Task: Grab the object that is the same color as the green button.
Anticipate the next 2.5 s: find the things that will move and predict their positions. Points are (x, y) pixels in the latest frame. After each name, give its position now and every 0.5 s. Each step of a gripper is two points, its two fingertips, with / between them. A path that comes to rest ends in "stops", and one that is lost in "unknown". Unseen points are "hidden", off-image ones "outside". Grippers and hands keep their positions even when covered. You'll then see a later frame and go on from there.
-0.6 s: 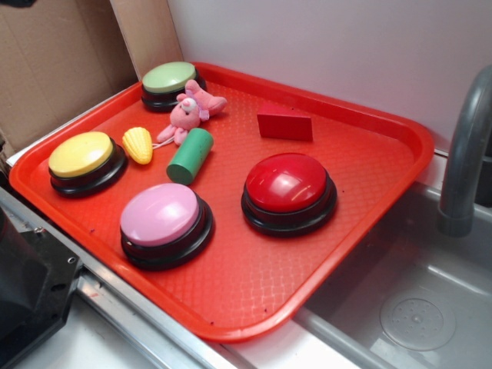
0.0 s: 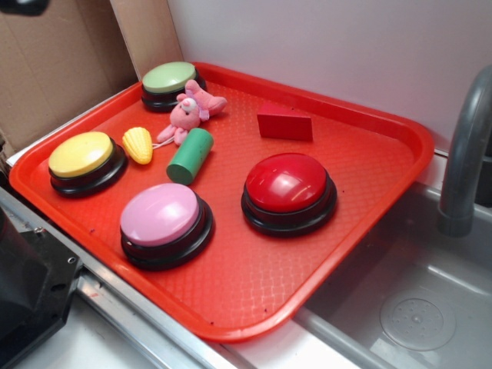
robot's right gripper: outside/(39, 13) (60, 63)/(126, 57) (125, 123)/(187, 115) (165, 150)/(222, 142) (173, 172)/(226, 165) (178, 172)/(218, 169)

